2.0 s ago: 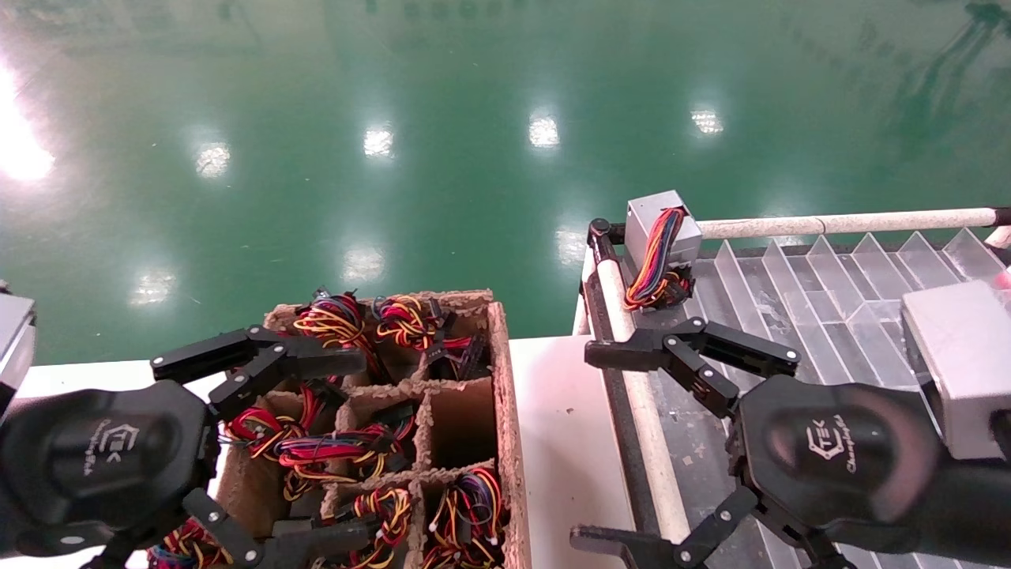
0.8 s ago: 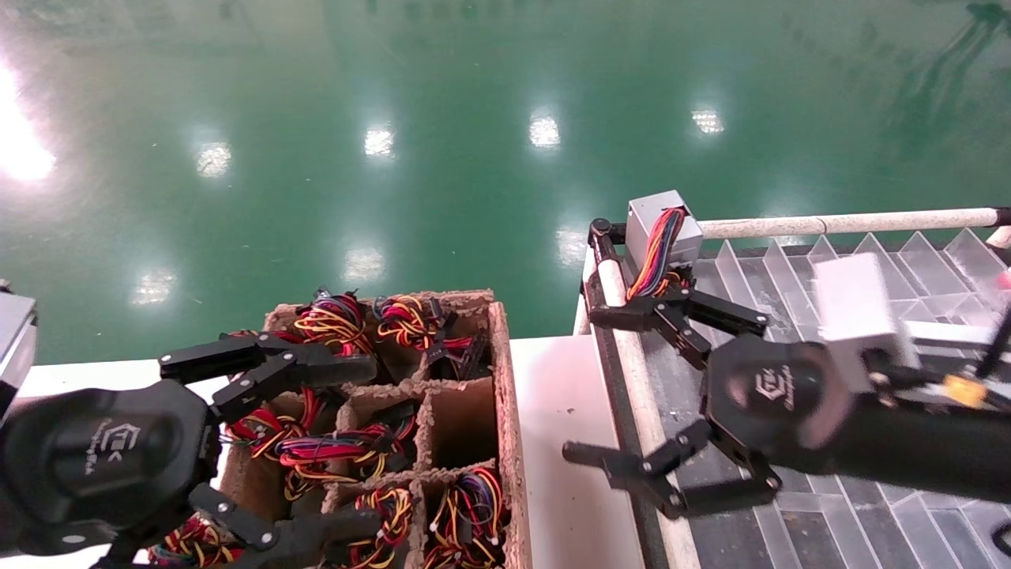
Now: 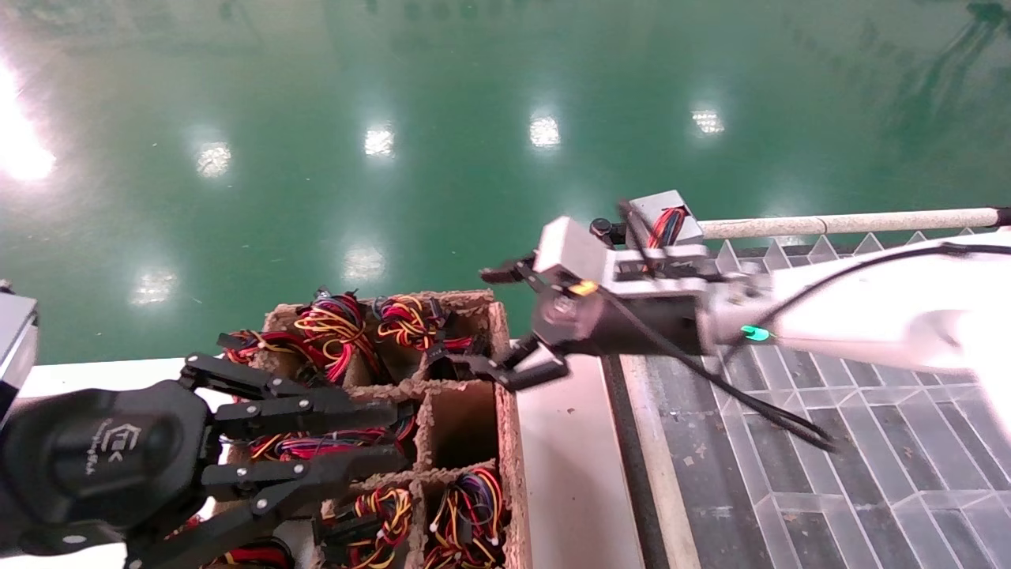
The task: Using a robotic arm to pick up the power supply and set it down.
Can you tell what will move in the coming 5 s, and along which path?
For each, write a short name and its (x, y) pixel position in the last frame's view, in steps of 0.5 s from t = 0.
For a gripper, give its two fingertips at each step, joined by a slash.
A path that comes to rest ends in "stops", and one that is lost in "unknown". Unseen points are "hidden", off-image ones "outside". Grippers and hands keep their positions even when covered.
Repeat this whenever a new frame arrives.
grey power supply with coloured cables: (444, 349) (444, 349) (444, 349) (444, 349) (441, 338) (434, 308) (453, 258) (510, 177) (633, 243) (719, 324) (713, 307)
robot's left gripper: (390, 471)/(390, 413) (394, 448)/(394, 434) stops
robot's right gripper: (459, 372)/(478, 302) (398, 361)/(419, 295) (382, 373)/(398, 320) (388, 358)/(395, 333) (385, 317)/(388, 308) (347, 236)/(350, 228) (381, 121)/(384, 111) (488, 18)/(492, 6) (639, 92)/(643, 81) (739, 167)/(744, 159) (748, 186)/(753, 179)

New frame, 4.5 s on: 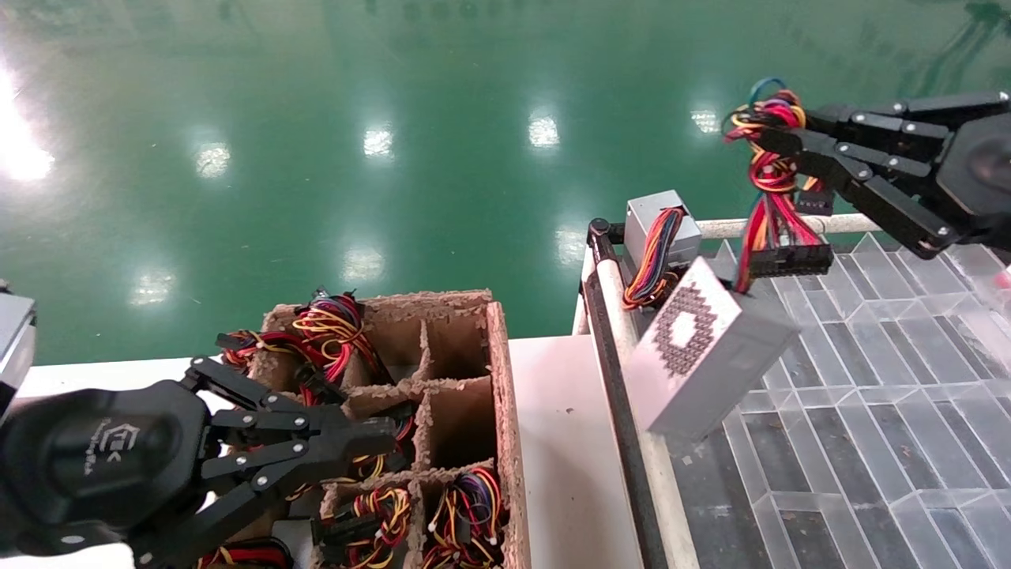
grey power supply with coloured cables: (719, 324) (713, 307) (708, 291) (693, 291) (698, 291) (691, 302) (687, 311) (678, 307) (681, 311) (670, 311) (667, 315)
robot's right gripper: (739, 167)/(744, 159) (748, 186)/(753, 179) (721, 174)/(726, 167) (697, 161)/(702, 155) (707, 169)/(711, 163) (684, 183)/(688, 178) (666, 191)/(670, 187) (656, 185)/(660, 180) (639, 204)/(643, 199) (625, 205)/(637, 189) (613, 210)/(638, 169)

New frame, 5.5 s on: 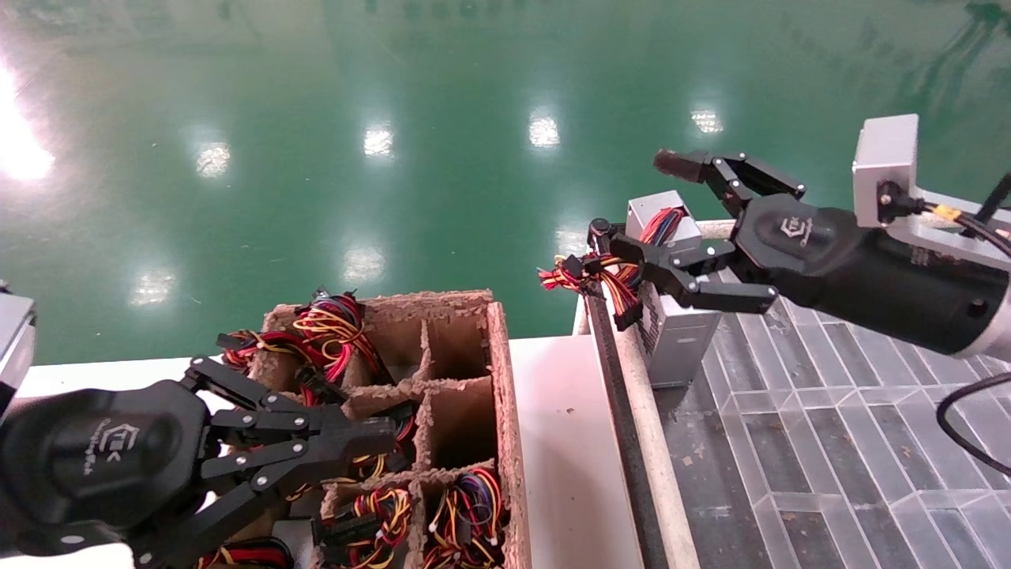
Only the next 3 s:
robot's left gripper: (394, 445)/(394, 437) (393, 450)/(393, 432) (389, 477)/(389, 409) (372, 517)/(375, 380) (360, 536)/(365, 368) stops
robot's right gripper: (612, 257)/(642, 191) (607, 325)/(630, 239) (596, 435)/(608, 321) outside/(586, 416) (586, 567)/(587, 413) (587, 558)/(588, 408) (587, 556)/(588, 406)

